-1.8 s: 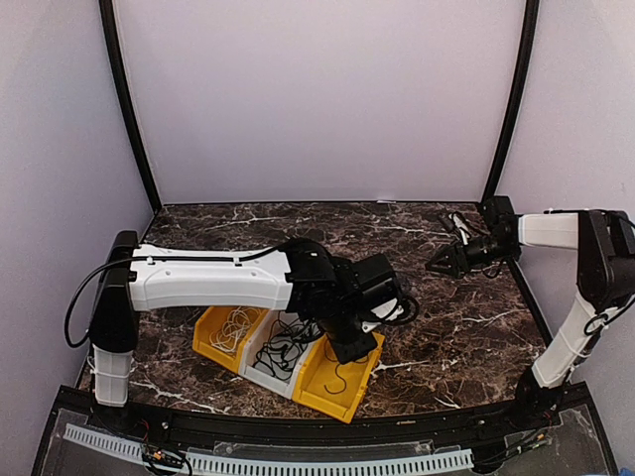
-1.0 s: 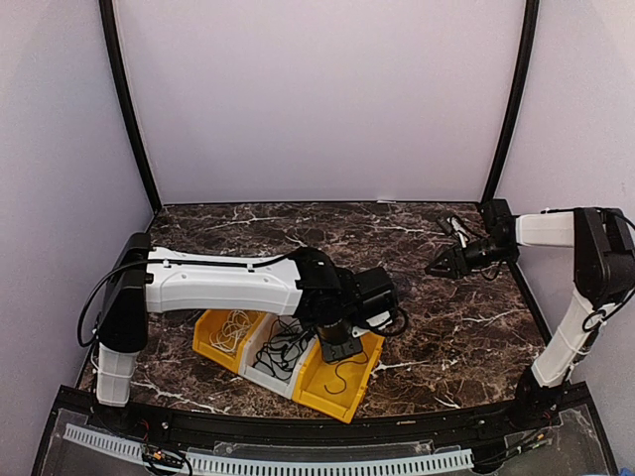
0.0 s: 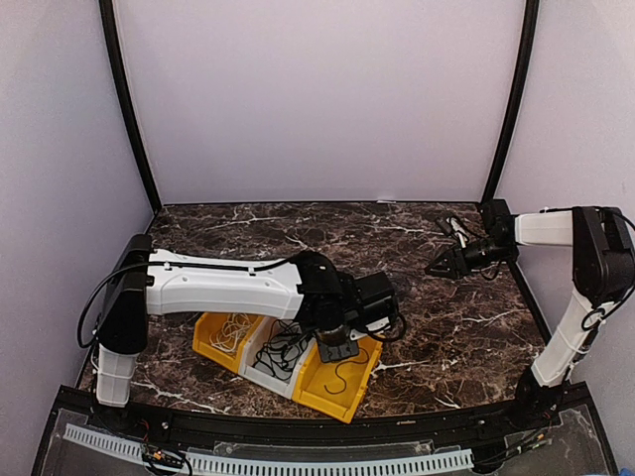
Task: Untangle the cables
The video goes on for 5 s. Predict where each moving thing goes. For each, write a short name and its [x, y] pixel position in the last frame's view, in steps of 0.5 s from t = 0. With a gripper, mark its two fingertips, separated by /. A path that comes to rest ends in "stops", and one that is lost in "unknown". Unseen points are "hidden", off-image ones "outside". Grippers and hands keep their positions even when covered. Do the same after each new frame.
short thin black cable: [346, 363] [347, 372] [344, 379] stops
long thin black cable: [398, 285] [398, 285] [398, 285] [398, 285] [398, 285] [398, 285] [400, 282] [408, 275] [415, 268] [417, 266] [412, 269]
robot's left gripper: [337, 339]/[339, 344] [366, 352]/[366, 352] [350, 374]/[351, 375] [345, 345]/[353, 364] [341, 280]/[359, 295] [345, 290]/[364, 300] [338, 278]/[358, 285] [346, 262]/[373, 275] [369, 232]/[400, 239] [385, 233]/[402, 219] [398, 224]/[398, 223]
robot's right gripper: [426, 271]/[432, 266] [426, 272]/[432, 267] [426, 273]/[432, 268] [411, 263]/[417, 255] [399, 270]/[406, 265] [377, 267]/[384, 257] [376, 280]/[380, 273] [381, 229]/[382, 229] [406, 249]/[406, 248] [410, 244]/[410, 243] [408, 255]/[409, 254]

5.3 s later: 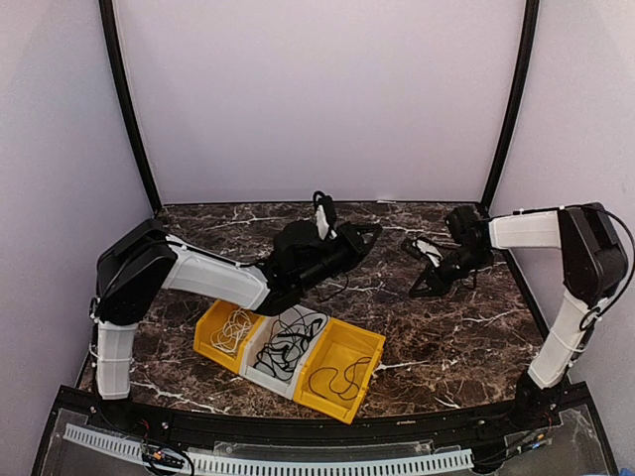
long thin black cable: [401, 277] [394, 256] [386, 237] [382, 214] [370, 176] [350, 150] [326, 149] [296, 162] [273, 196] [276, 234] [297, 253]
robot's left gripper: [381, 230]/[381, 229] [348, 160]/[349, 160] [362, 160]/[362, 160] [373, 118]/[373, 117] [326, 35]/[327, 35] [273, 17]/[274, 17] outside [144, 3]/[145, 2] [173, 63]/[175, 63] [237, 112]/[238, 113] [273, 137]/[274, 137]
robot's right gripper: [410, 294]/[412, 291] [411, 287]/[417, 277] [372, 257]/[372, 231] [354, 267]/[354, 264] [385, 271]/[386, 269] [393, 270]/[396, 268] [399, 276]/[405, 273] [408, 288]/[416, 282] [428, 283]/[430, 282] [419, 248]/[421, 246] [372, 305]/[371, 299]

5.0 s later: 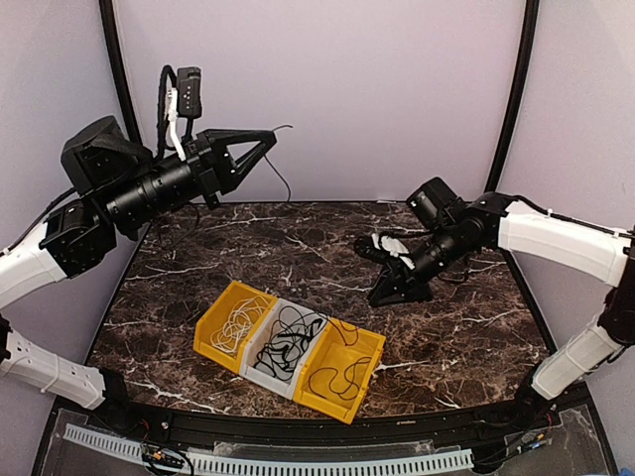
long thin black cable: [298, 253] [305, 323] [317, 355] [329, 361] [337, 361] [337, 366] [336, 371] stops
robot's left gripper: [273, 137]/[274, 137] [275, 220]/[275, 221] [297, 252]/[298, 253] [371, 282]/[371, 283] [378, 308]/[378, 309] [379, 334]/[380, 335] [340, 345]/[340, 345] [339, 340]/[346, 349] [319, 309]/[335, 328] [286, 293]/[307, 305] [277, 301]/[294, 311]
robot's right gripper: [372, 305]/[371, 299] [365, 343]/[360, 321] [379, 323]/[375, 298] [423, 276]/[431, 261] [428, 278]/[438, 261] [426, 282]/[434, 266] [426, 284]/[433, 267] [426, 284]/[434, 267] [429, 255]/[445, 231] [431, 246]/[449, 222] [429, 253]/[445, 230]

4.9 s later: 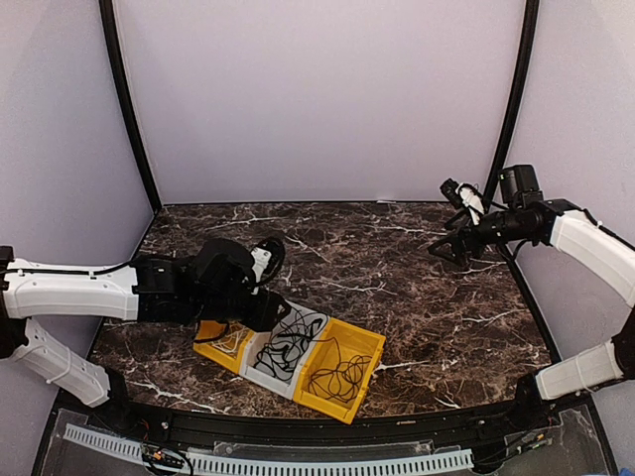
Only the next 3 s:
robot's left gripper: [271, 302]/[290, 311] [292, 302]/[301, 311] [303, 305]/[303, 305] [332, 308]/[332, 309] [345, 338]/[345, 338] [350, 343]/[352, 345] [340, 324]/[350, 337]
robot's right gripper: [430, 250]/[446, 227] [429, 257]/[444, 235] [428, 260]/[443, 238] [427, 262]/[442, 241] [428, 269]/[443, 247] [428, 268]/[444, 246] [433, 253]/[455, 235]

